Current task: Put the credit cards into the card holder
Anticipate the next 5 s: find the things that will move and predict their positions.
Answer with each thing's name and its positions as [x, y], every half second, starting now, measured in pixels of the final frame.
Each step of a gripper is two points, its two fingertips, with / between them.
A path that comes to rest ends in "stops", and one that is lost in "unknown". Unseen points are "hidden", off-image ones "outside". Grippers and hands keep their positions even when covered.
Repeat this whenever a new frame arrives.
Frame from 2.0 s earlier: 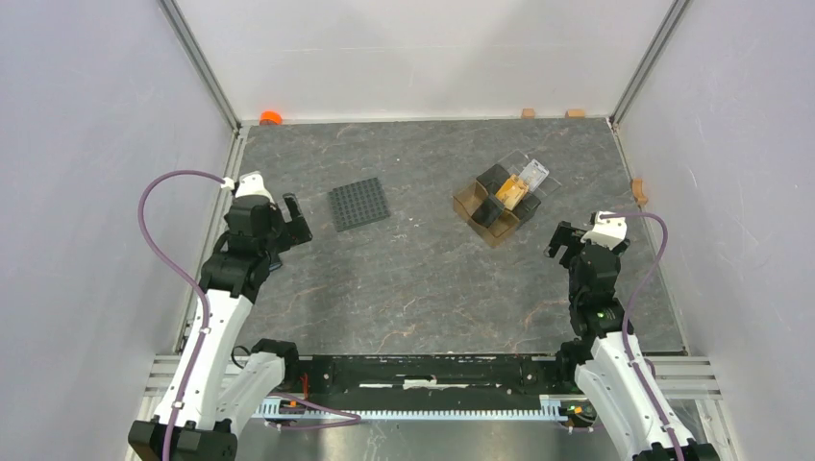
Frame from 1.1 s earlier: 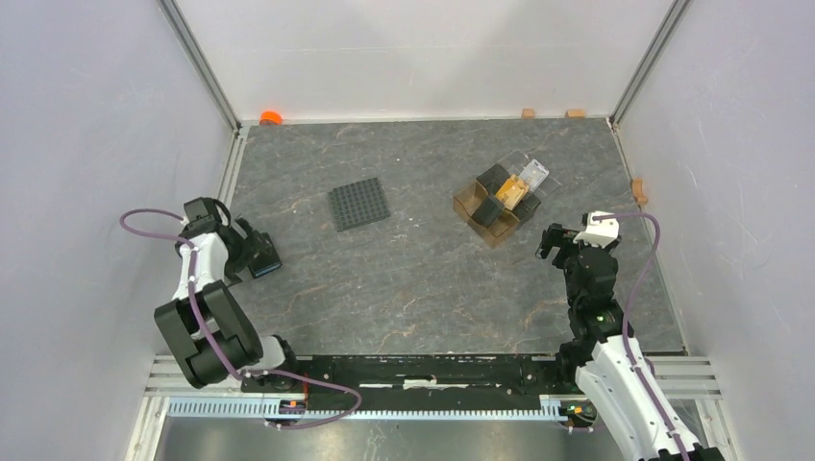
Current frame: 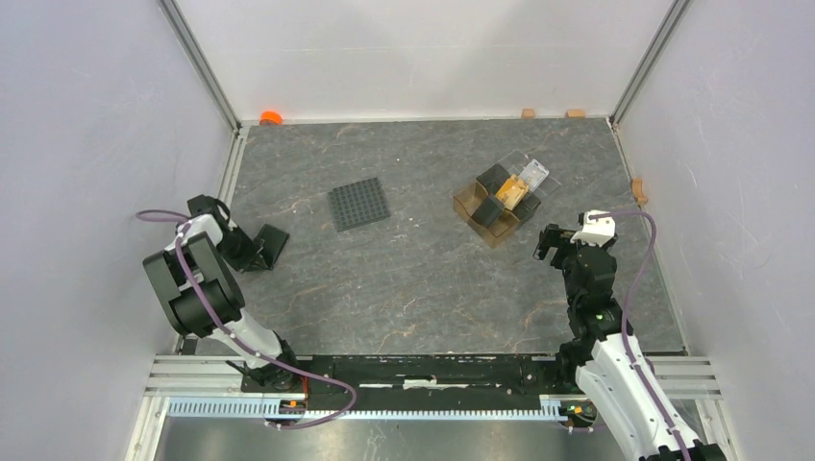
black card holder with blue sleeves: [267, 247] [289, 248] [290, 242] [291, 242] [297, 240] [311, 244] [330, 259] [363, 285] [381, 289] stops
robot's left gripper: [267, 267]/[267, 267] [312, 255]/[312, 255] [273, 236]/[293, 219] [266, 249]/[285, 234] [282, 243]/[289, 237] [306, 228]/[306, 228] [328, 245]/[328, 245] [369, 274]/[370, 274] [409, 306]/[431, 318] [369, 294]/[397, 297] [343, 298]/[368, 294]
robot's right gripper: [544, 231]/[581, 236] [529, 237]/[564, 237] [507, 248]/[539, 242] [505, 251]/[536, 244] [505, 251]/[536, 244] [504, 251]/[535, 245] [503, 254]/[534, 248] [505, 258]/[536, 252] [512, 255]/[545, 250] [469, 275]/[485, 263] [408, 287]/[415, 274]

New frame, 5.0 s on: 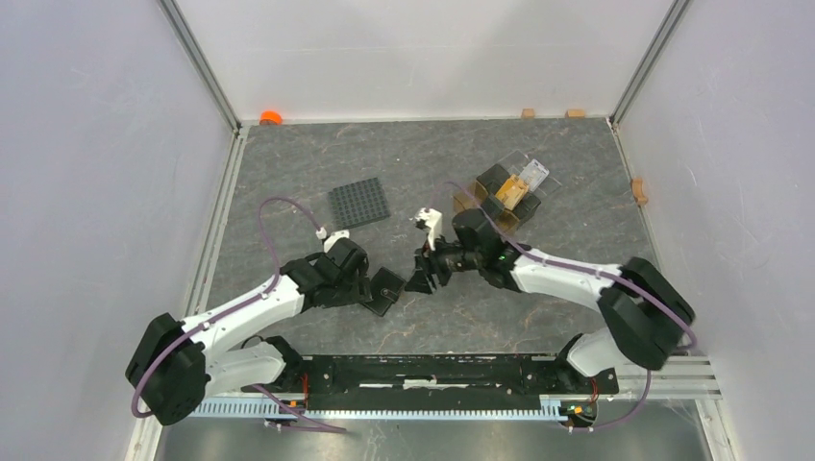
black card holder with blue sleeves: [382, 292] [382, 292] [383, 288] [383, 288] [384, 288] [389, 292] [406, 298] [419, 298] [424, 298] stops
robot's left gripper: [344, 299]/[369, 294] [353, 301]/[371, 297] [361, 293]/[370, 291] [363, 292]/[369, 291] [363, 293]/[368, 291] [364, 290]/[369, 289] [367, 306]/[382, 301] [378, 301]/[401, 302] [408, 303]/[423, 307] [400, 307]/[418, 309] [396, 304]/[420, 307]
robot's right gripper: [405, 287]/[412, 273] [387, 294]/[392, 284] [385, 295]/[390, 288] [387, 292]/[388, 291] [382, 293]/[382, 293] [382, 308]/[382, 308] [416, 297]/[416, 297] [449, 308]/[467, 298] [434, 308]/[454, 303] [436, 293]/[455, 290] [445, 288]/[445, 288]

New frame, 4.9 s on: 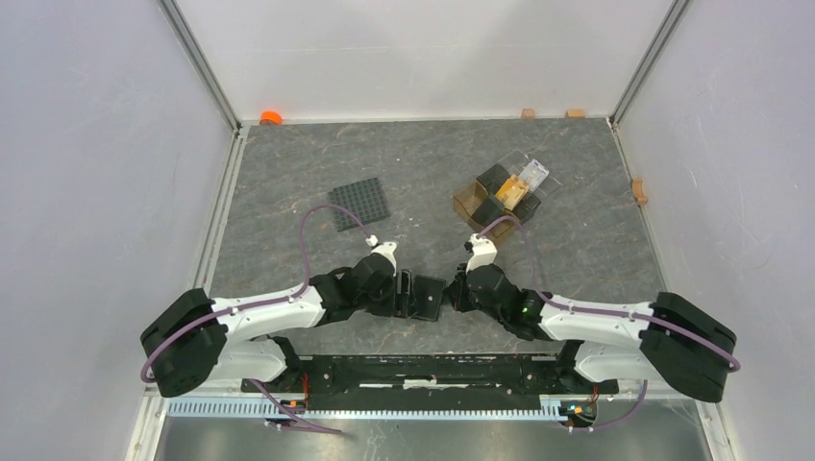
black card holder with blue sleeves: [427, 299] [432, 297] [435, 297] [436, 296] [439, 292] [442, 288] [441, 288] [445, 293] [448, 295] [452, 290] [456, 284]
robot's left gripper: [394, 305]/[417, 308] [414, 293]/[441, 297] [415, 295]/[443, 302] [417, 296]/[445, 305] [411, 293]/[439, 302] [408, 285]/[436, 295] [406, 269]/[434, 279] [424, 276]/[449, 292] [432, 285]/[457, 304] [424, 280]/[449, 298] [422, 274]/[447, 289]
robot's right gripper: [445, 290]/[445, 289] [450, 285]/[450, 285] [452, 285]/[452, 285] [453, 286]/[453, 286] [455, 286]/[455, 286] [457, 286]/[457, 286] [462, 291]/[462, 291] stops

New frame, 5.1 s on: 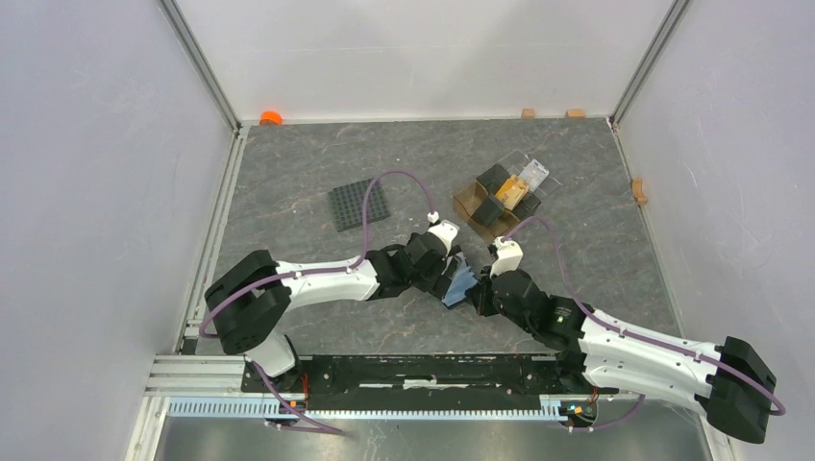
robot's left gripper: [423, 268]/[448, 282] [424, 259]/[444, 269] [433, 265]/[436, 267] [418, 294]/[419, 294] [394, 289]/[419, 296] [397, 271]/[428, 276] stops
robot's right gripper: [468, 291]/[468, 291] [470, 297]/[470, 297] [476, 300]/[476, 300] [480, 286]/[480, 286] [468, 273]/[493, 263] [483, 231]/[520, 220] [486, 201]/[515, 188] [483, 205]/[506, 192] [486, 211]/[503, 201] [495, 203]/[511, 195] [499, 197]/[516, 190]

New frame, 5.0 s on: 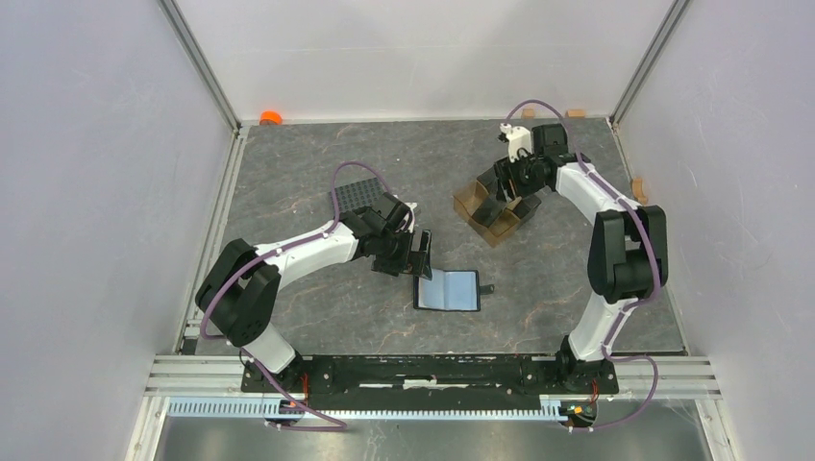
translucent compartment organizer with cards: [506, 199] [506, 199] [506, 199] [507, 197] [509, 196] [511, 195] [512, 194] [514, 192] [517, 190] stops
robot's right gripper: [500, 196]/[517, 188] [510, 172]/[532, 162] [510, 188]/[529, 179] [512, 189]/[529, 182] [519, 186]/[531, 181] [526, 180]/[535, 177] [524, 181]/[548, 173] [513, 192]/[535, 183] [524, 188]/[544, 183] [534, 181]/[552, 178] [541, 168]/[559, 164]

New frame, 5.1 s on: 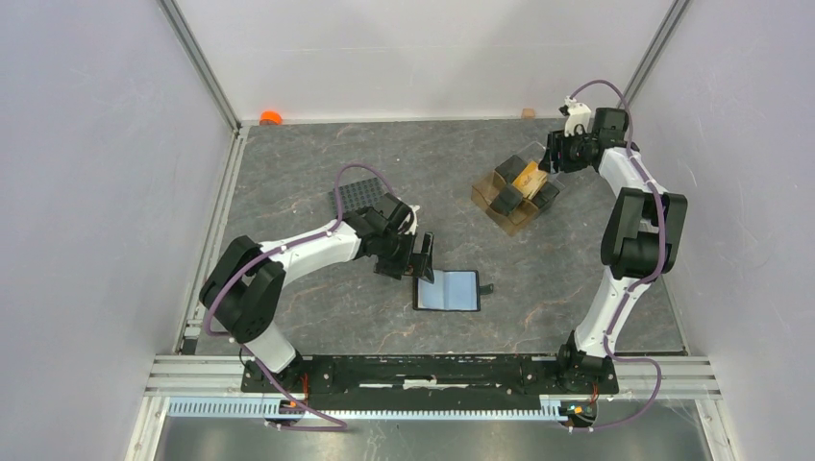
translucent compartment organizer with cards: [523, 187] [523, 187] [523, 188] [520, 190] [517, 192] [514, 194] stops
robot's right gripper: [542, 166]/[558, 163] [537, 168]/[554, 164] [521, 181]/[537, 176] [521, 175]/[537, 169] [506, 185]/[520, 178] [494, 196]/[513, 184] [491, 198]/[508, 187] [494, 195]/[508, 186] [496, 193]/[503, 188] [493, 194]/[513, 180] [490, 202]/[513, 187]

